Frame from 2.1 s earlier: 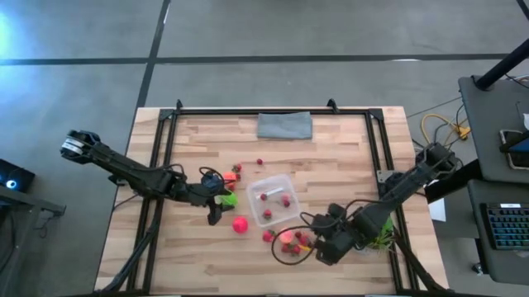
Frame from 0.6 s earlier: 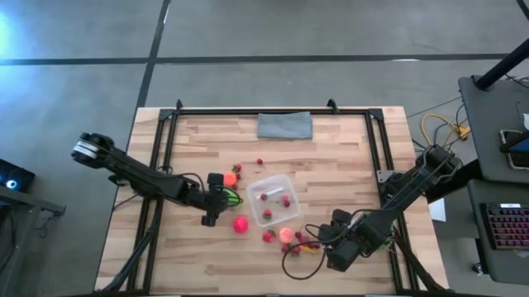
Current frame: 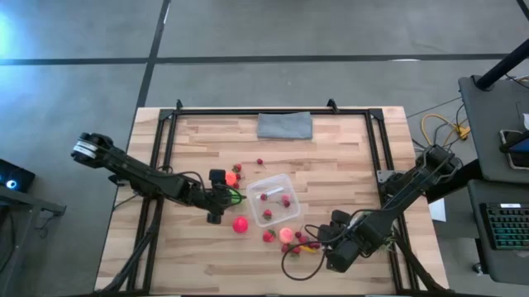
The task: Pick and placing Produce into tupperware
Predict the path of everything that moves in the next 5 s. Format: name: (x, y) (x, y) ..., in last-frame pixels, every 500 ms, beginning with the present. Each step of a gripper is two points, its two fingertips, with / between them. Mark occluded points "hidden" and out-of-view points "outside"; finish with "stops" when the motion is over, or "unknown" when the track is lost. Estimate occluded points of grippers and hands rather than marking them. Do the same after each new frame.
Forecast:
green pear: (231, 197) (235, 197) (239, 196) (243, 195) (245, 194) (244, 192) (245, 188) (248, 182) (250, 177) stops
robot's left gripper: (234, 190)/(233, 203) (235, 190)/(233, 202) (238, 189)/(236, 202) (242, 188)/(241, 201) (243, 188)/(242, 201) (244, 187)/(243, 200) (239, 185)/(238, 195) (244, 184)/(241, 198) (249, 175)/(245, 187) (247, 173)/(249, 184) (251, 177)/(253, 189)

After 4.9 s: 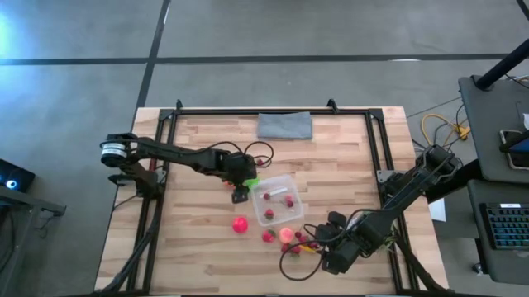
green pear: (251, 181) (253, 181) (255, 182) (254, 183) (252, 186) (250, 188) (252, 185) (266, 190) (277, 197) (281, 199) (285, 193)
robot's left gripper: (249, 177)/(250, 189) (248, 177)/(251, 189) (255, 175)/(257, 187) (255, 176)/(258, 190) (250, 183)/(252, 197) (251, 183)/(252, 195) (253, 181)/(254, 193) (273, 183)/(274, 197) (283, 196)/(286, 207) (278, 196)/(283, 209) (275, 193)/(280, 207)

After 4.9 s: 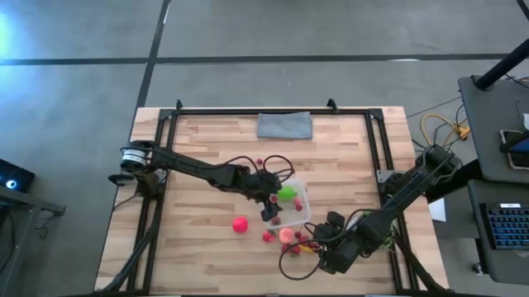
green pear: (286, 193) (282, 191) (278, 188) (274, 186) stops
clear plastic tupperware: (284, 203) (280, 200) (275, 198) (270, 196) stops
robot's left gripper: (278, 193)/(282, 208) (275, 193)/(277, 200) (267, 187)/(268, 189) (260, 179)/(261, 182) (273, 187)/(273, 190) (247, 189)/(247, 191) (237, 195)/(237, 197) stops
robot's right gripper: (314, 250)/(316, 237) (312, 247)/(315, 234) (312, 247)/(315, 234) (312, 247)/(315, 235) (307, 242)/(311, 230) (307, 238)/(311, 225) (322, 239)/(321, 225) (319, 247)/(317, 233) (320, 252)/(318, 239) stops

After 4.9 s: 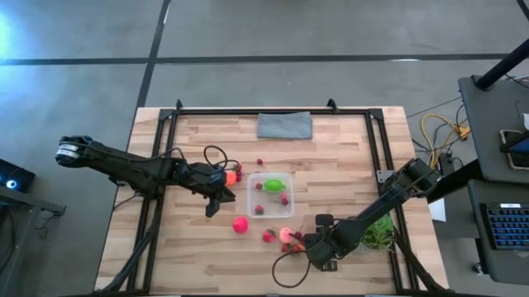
dark red cherry: (300, 239) (296, 239) hidden hidden (264, 208) stops
robot's left gripper: (235, 197)/(235, 199) (235, 197)/(235, 199) (235, 197)/(235, 199) (235, 197)/(235, 199) (231, 195)/(231, 199) (230, 185)/(231, 193) (225, 163)/(228, 172) (226, 172)/(229, 185) (227, 172)/(230, 186) (229, 173)/(231, 187) (231, 170)/(234, 184)
robot's right gripper: (319, 249)/(319, 240) (319, 247)/(318, 242) (316, 245)/(317, 241) (285, 201)/(288, 197) (270, 204)/(276, 199) (268, 195)/(274, 189) (299, 196)/(306, 187) (316, 193)/(323, 178) stops

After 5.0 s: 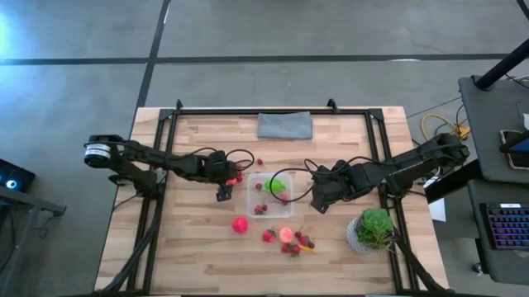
orange fruit: (231, 177) (231, 177) (231, 176) (231, 174) (230, 168) (230, 182) (229, 188) stops
robot's left gripper: (231, 170)/(234, 184) (231, 171)/(234, 184) (232, 174)/(233, 184) (231, 168)/(233, 180) (232, 162)/(234, 173) (229, 168)/(230, 179) (225, 171)/(229, 181) (223, 174)/(228, 185) (223, 175)/(226, 190) (230, 181)/(231, 196) (230, 182)/(230, 197)

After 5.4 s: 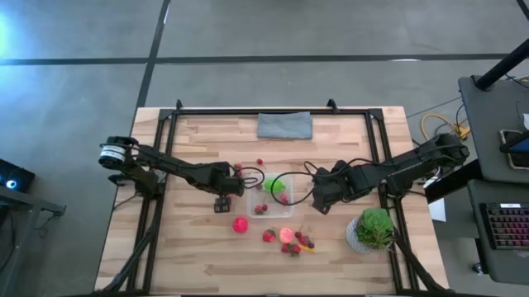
orange fruit: (228, 190) (228, 190) (239, 189) (253, 189) (260, 196) (259, 196) stops
robot's left gripper: (229, 183)/(230, 197) (229, 184)/(230, 196) (235, 180)/(235, 192) (256, 183)/(255, 197) (262, 190)/(261, 203) (259, 192)/(261, 204) (259, 189)/(261, 205) (245, 170)/(249, 187) (227, 163)/(232, 180) (214, 172)/(218, 189) (217, 175)/(220, 192)
robot's right gripper: (317, 193)/(326, 180) (317, 193)/(325, 180) (317, 194)/(325, 181) (319, 194)/(327, 180) (323, 187)/(333, 175) (326, 183)/(336, 172) (326, 183)/(336, 171) (327, 198)/(334, 184) (316, 224)/(319, 208) (310, 253)/(311, 238) (315, 248)/(319, 237)

